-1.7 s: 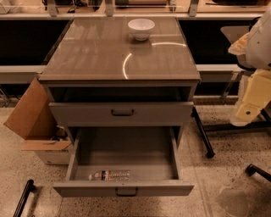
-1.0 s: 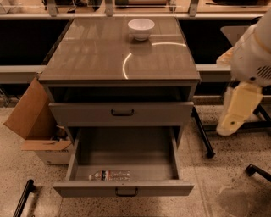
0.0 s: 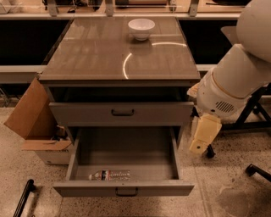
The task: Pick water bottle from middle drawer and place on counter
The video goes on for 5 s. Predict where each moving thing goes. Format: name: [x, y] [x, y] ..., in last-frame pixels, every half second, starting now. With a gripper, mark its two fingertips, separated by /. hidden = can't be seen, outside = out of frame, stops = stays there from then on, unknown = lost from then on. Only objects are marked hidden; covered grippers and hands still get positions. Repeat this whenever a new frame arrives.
robot gripper with yellow fingers: [194, 153]/[188, 93] [179, 165]/[178, 109] [156, 180]/[159, 133] [141, 189]/[147, 143] [134, 189]/[142, 145] [128, 179]/[138, 139] [123, 173]/[133, 136] [119, 170]/[130, 136] [116, 172]/[126, 140] [115, 176]/[124, 145] [115, 178]/[122, 148]

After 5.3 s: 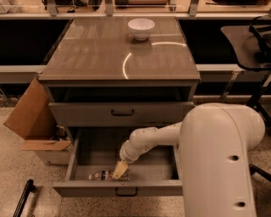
clear plastic water bottle: [110, 176] [110, 176] [110, 176] [107, 176] [105, 173] [103, 170] [103, 164] [124, 152] [141, 141] [147, 131] [152, 120]
robot gripper with yellow fingers: [114, 178]/[122, 149] [113, 179]/[119, 152] [111, 181]/[117, 155] [109, 182]/[113, 161] [108, 178]/[111, 164] [106, 176]/[108, 162] [108, 171]/[109, 156] [127, 160]/[128, 145] [143, 149]/[145, 134] [150, 139]/[151, 122] [158, 128]/[158, 111]

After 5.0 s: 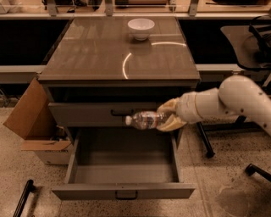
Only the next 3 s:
clear plastic water bottle: [152, 120] [152, 106] [152, 91] [143, 70] [134, 49] [127, 44] [122, 40]
robot gripper with yellow fingers: [158, 128]/[158, 111] [158, 114]/[157, 95] [159, 99]/[157, 79] [148, 78]/[149, 59] [138, 58]/[140, 39] [129, 53]/[133, 35] [123, 47]/[129, 31]

